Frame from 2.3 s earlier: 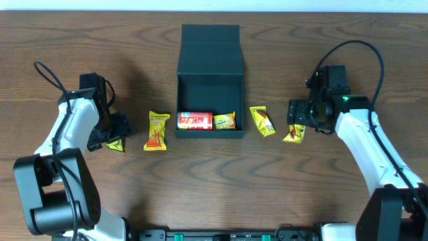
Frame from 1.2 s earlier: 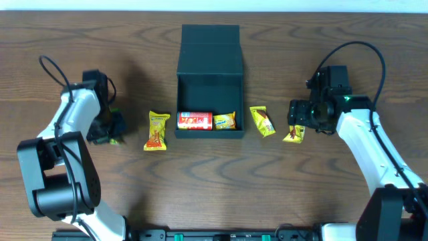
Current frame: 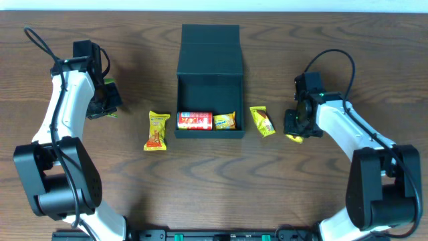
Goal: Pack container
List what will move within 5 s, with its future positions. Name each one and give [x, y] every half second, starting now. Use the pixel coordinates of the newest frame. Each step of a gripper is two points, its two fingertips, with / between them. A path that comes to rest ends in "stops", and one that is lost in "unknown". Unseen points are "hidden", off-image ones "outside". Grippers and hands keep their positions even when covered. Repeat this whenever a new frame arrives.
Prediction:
green snack packet: [110, 98] [142, 83] [174, 69] [181, 66] [182, 67] [192, 70] [212, 83] [214, 95] [217, 96] [216, 100] [215, 100]
crinkled yellow candy packet: [296, 130] [266, 112] [236, 94] [228, 98] [229, 100] stops
robot's left gripper: [106, 113]/[110, 111] [144, 89]/[147, 89] [173, 81]/[176, 81] [173, 81]/[176, 81] [174, 81]/[176, 80] [192, 84]/[194, 84] [208, 101]/[210, 100] [211, 114]/[212, 114] [217, 110]/[217, 110] [210, 112]/[229, 106] [204, 92]/[211, 91]
robot's right gripper: [296, 131]/[296, 131] [282, 84]/[282, 84] [233, 92]/[233, 92] [230, 100]/[230, 100] [223, 98]/[240, 97] [256, 44]/[279, 46] [307, 38]/[334, 42] [307, 38]/[334, 43] [307, 42]/[335, 46] stops

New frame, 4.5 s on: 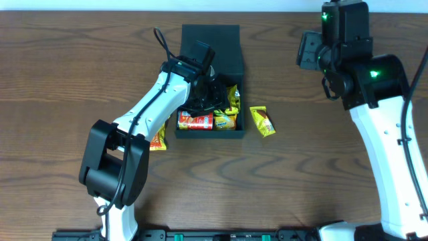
yellow and brown snack packet: [262, 121] [262, 121] [262, 121] [262, 121] [261, 111] [246, 77] [199, 85] [200, 98] hidden [204, 98] [204, 97]
robot's left gripper: [210, 112]/[229, 106] [204, 92]/[211, 91] [140, 71]/[151, 68] [122, 72]/[140, 67] [122, 74]/[140, 69] [115, 74]/[133, 68] [101, 78]/[119, 71] [101, 77]/[120, 70] [99, 76]/[125, 66] stops
robot's right gripper: [307, 43]/[335, 46] [308, 44]/[332, 46] [279, 101]/[299, 101] [257, 121]/[272, 119] [263, 123]/[267, 122] [249, 67]/[249, 67] [198, 96]/[198, 96] [201, 99]/[201, 99] [201, 101]/[201, 101] [210, 100]/[210, 100] [203, 98]/[215, 100]

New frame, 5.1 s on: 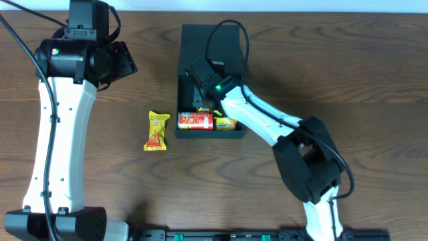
robot's left gripper: [98, 74]/[125, 63] [106, 89]/[129, 82] [144, 124]/[164, 121] [146, 129]/[168, 127] [153, 133]/[169, 132] [156, 133]/[167, 133] [149, 137]/[162, 136] [144, 128]/[161, 128] [148, 135]/[163, 135] [150, 135]/[163, 137] [156, 140]/[157, 140]
robot's right gripper: [202, 95]/[215, 96] [246, 37]/[271, 41] [336, 15]/[371, 28] [337, 15]/[373, 28] [337, 16]/[373, 28] [336, 18]/[373, 29] [336, 20]/[372, 31] [335, 22]/[372, 33] stops

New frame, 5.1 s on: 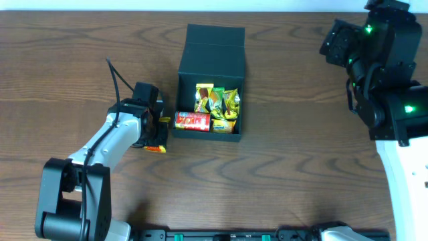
yellow and orange cracker packet: [157, 134] [169, 114] [186, 87] [188, 91] [189, 96] stops
robot's left gripper: [156, 140]/[157, 140] [155, 89]/[155, 89] [184, 90]/[184, 90] [186, 99]/[187, 99] [183, 102]/[200, 101] [187, 74]/[204, 72] [141, 58]/[158, 52] [114, 68]/[130, 61] stops
robot's right gripper: [335, 24]/[371, 34] [335, 24]/[372, 34] [336, 22]/[373, 32] [336, 22]/[373, 32] [336, 23]/[373, 32] [333, 24]/[369, 33] [275, 67]/[299, 70] [231, 88]/[253, 87] [233, 93]/[250, 92] [239, 88]/[246, 86] [238, 88]/[243, 86]

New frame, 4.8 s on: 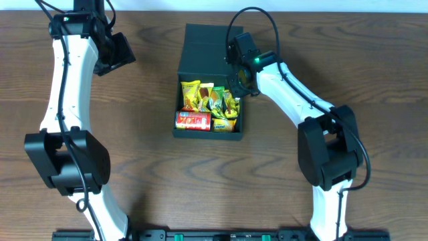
dark green box with hinged lid: [210, 83] [210, 83] [210, 83] [210, 83] [210, 83] [210, 83] [211, 82] [210, 81] [209, 76] [209, 69] [209, 66]
robot's left gripper: [114, 67]/[131, 59] [114, 67]/[131, 59] [115, 59]/[135, 50] [161, 54]/[174, 45] [170, 58]/[171, 58] [173, 57]/[173, 57] [180, 55]/[180, 55] [180, 62]/[180, 61] [174, 60]/[174, 60] [171, 44]/[172, 44] [178, 31]/[178, 31]
robot's right gripper: [238, 88]/[243, 86] [237, 89]/[244, 85] [225, 65]/[249, 57] [271, 46]/[274, 46] [258, 67]/[258, 67] [248, 64]/[248, 64] [245, 64]/[245, 64] [237, 59]/[237, 59] [234, 51]/[234, 51] [233, 46]/[233, 46] [232, 47]/[232, 47]

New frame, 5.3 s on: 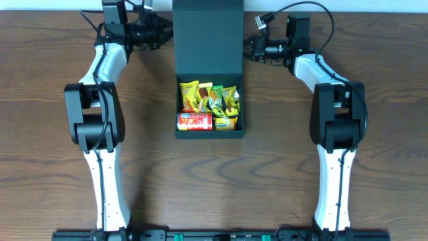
dark green box with hinged lid: [209, 65] [209, 64] [209, 64] [209, 89] [209, 106] stops
robot's left gripper: [181, 26]/[181, 26] [185, 27]/[185, 26] [185, 19]/[185, 18] [190, 12]/[190, 12] [196, 14]/[196, 14] [193, 12]/[193, 11] outside [199, 3]/[199, 3] [115, 52]/[116, 52] [80, 99]/[135, 114] [97, 167]/[137, 181]
robot's right gripper: [234, 47]/[234, 47] [268, 36]/[268, 36] [253, 23]/[253, 23] [233, 27]/[233, 27] [247, 21]/[247, 21] [250, 13]/[250, 13] outside outside [348, 37]/[348, 37] [307, 90]/[346, 90] [300, 134]/[336, 138]

